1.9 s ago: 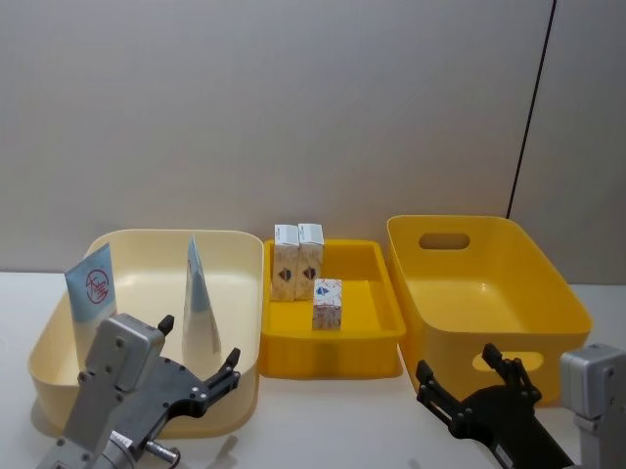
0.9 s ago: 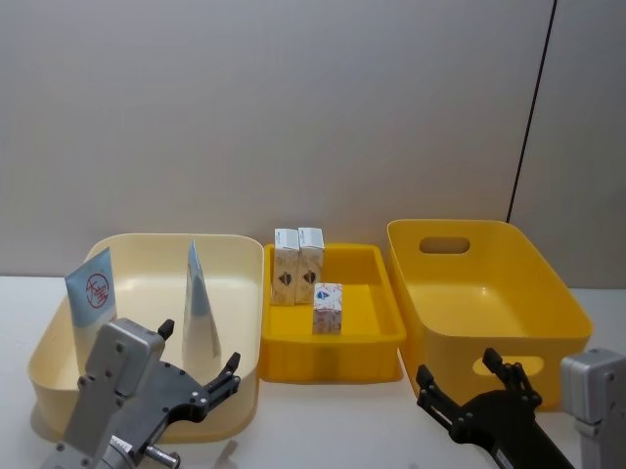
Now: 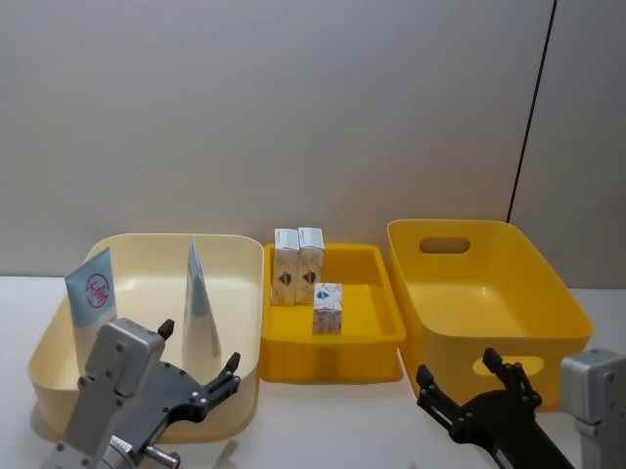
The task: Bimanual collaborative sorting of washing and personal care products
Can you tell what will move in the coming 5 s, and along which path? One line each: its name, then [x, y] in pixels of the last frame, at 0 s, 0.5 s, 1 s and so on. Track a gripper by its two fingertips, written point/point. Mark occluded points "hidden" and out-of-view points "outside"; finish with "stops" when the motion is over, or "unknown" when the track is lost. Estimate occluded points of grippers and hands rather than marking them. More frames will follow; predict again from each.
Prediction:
right gripper: [422, 368]/[488, 352] [411, 359]/[478, 338] [381, 321]/[448, 302] [350, 313]/[416, 295] [319, 304]/[383, 287] [317, 299]/[380, 284] [309, 300]/[372, 287] [301, 302]/[363, 290] [288, 304]/[348, 291] [285, 306]/[344, 294] [292, 306]/[332, 297]

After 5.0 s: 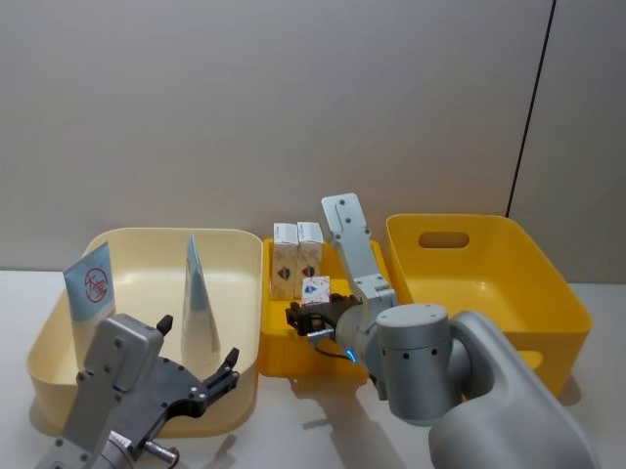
small floral-patterned box: [316, 306] [316, 304] [316, 309] [315, 286] [331, 224] [381, 208] [437, 206] [467, 232] [452, 327] stops
left gripper: [168, 318]/[235, 351] [168, 318]/[235, 351] [168, 322]/[235, 356] [168, 322]/[235, 356] [168, 322]/[235, 356] [169, 322]/[235, 356] [169, 322]/[236, 356] [169, 322]/[236, 356] [169, 322]/[236, 356] [162, 305]/[230, 338] [162, 281]/[228, 312]
right gripper: [292, 306]/[332, 297] [298, 305]/[329, 298] [298, 310]/[329, 303] [298, 289]/[328, 282] [314, 226]/[344, 220] [363, 207]/[395, 203] [419, 202]/[452, 199] [451, 218]/[486, 215] [434, 238]/[497, 237] [431, 243]/[500, 241] [431, 244]/[500, 242]

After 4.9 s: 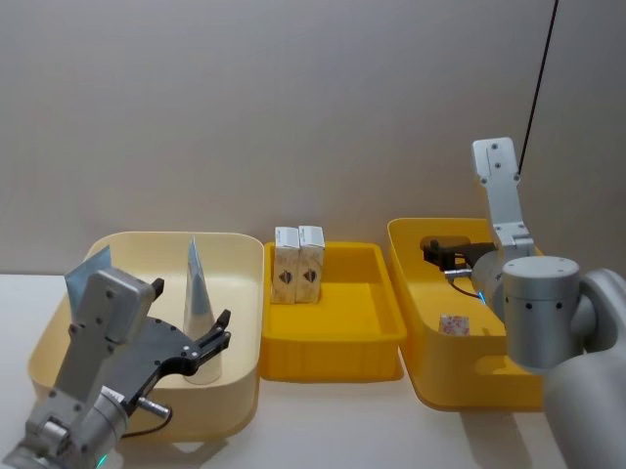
left gripper: [158, 281]/[226, 313] [176, 281]/[239, 308] [180, 274]/[242, 300] [172, 275]/[233, 301] [165, 276]/[225, 302] [160, 277]/[219, 303] [165, 277]/[223, 303] [173, 278]/[221, 299] [183, 280]/[215, 294] [190, 284]/[209, 291] [193, 284]/[207, 290]

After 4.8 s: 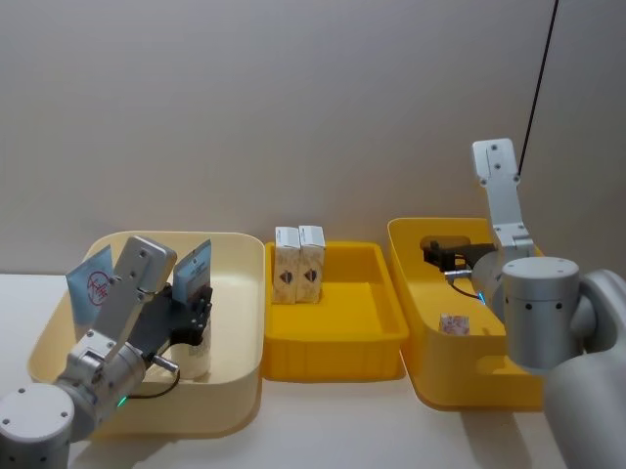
blue and white tube: [192, 313] [192, 313] [192, 313] [192, 313] [193, 310] [195, 302] [212, 239] [220, 179] [226, 177] [239, 179] [253, 182]
blue and white tube with red logo: [96, 319] [96, 319] [96, 319] [96, 319] [97, 317] [100, 313] [111, 277] [124, 327] stops
cream plastic bin: [154, 334] [154, 334] [154, 334] [154, 334] [154, 333] [156, 331] [164, 314] [158, 347] stops
left gripper: [193, 284]/[207, 290] [193, 284]/[207, 290] [193, 284]/[207, 290] [193, 284]/[207, 290] [194, 280]/[209, 286] [199, 271]/[213, 277] [216, 213]/[231, 220] [226, 154]/[241, 160] [232, 152]/[246, 157] [244, 153]/[259, 159] [257, 156]/[271, 162]
right gripper: [431, 244]/[500, 242] [431, 244]/[500, 242] [431, 244]/[500, 242] [431, 244]/[500, 242] [431, 244]/[500, 242] [431, 244]/[500, 242] [431, 243]/[500, 241] [431, 243]/[500, 241] [431, 241]/[500, 239] [424, 235]/[490, 229] [404, 230]/[466, 217]

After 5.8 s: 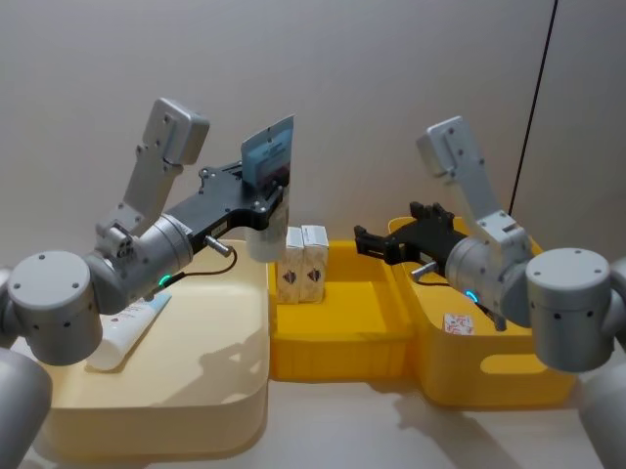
blue and white tube: [267, 191] [270, 191] [273, 191] [276, 191] [274, 194] [271, 197] [276, 193] [283, 190] [279, 193] [275, 193] [270, 192]
left gripper: [271, 166]/[285, 172] [276, 164]/[290, 170] [281, 163]/[294, 169] [286, 161]/[299, 167] [285, 163]/[299, 170] [284, 166]/[298, 172] [287, 161]/[300, 168] [289, 158]/[303, 163] [284, 162]/[298, 167] [282, 160]/[297, 165] [281, 157]/[295, 163]
right gripper: [358, 232]/[414, 207] [328, 239]/[378, 207] [297, 246]/[342, 207] [267, 253]/[306, 206] [261, 255]/[303, 217] [254, 258]/[299, 229] [246, 259]/[291, 236] [250, 252]/[297, 234] [250, 246]/[296, 228] [244, 240]/[285, 223] [237, 233]/[275, 219]

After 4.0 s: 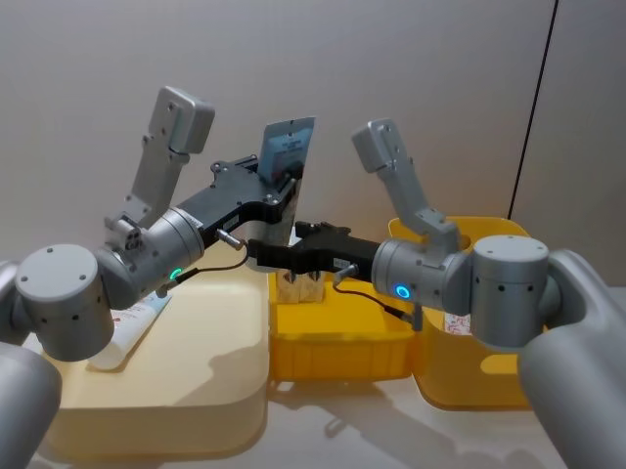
blue and white tube: [279, 193] [275, 193] [270, 192] [268, 191] [268, 191] [268, 192] [317, 175] [366, 157] [416, 144] [470, 153] [510, 163]
left gripper: [284, 162]/[298, 167] [282, 160]/[297, 165] [281, 157]/[295, 163] [280, 155]/[294, 161] [279, 154]/[295, 161] [267, 146]/[306, 165] [264, 145]/[309, 169] [261, 145]/[312, 173] stops
right gripper: [250, 246]/[296, 228] [244, 240]/[285, 223] [237, 233]/[275, 219] [233, 230]/[267, 216] [233, 230]/[266, 217] [233, 230]/[266, 217] [278, 213]/[314, 201] [324, 196]/[362, 185] [372, 185]/[413, 174] [431, 194]/[476, 185] [473, 210]/[517, 201]

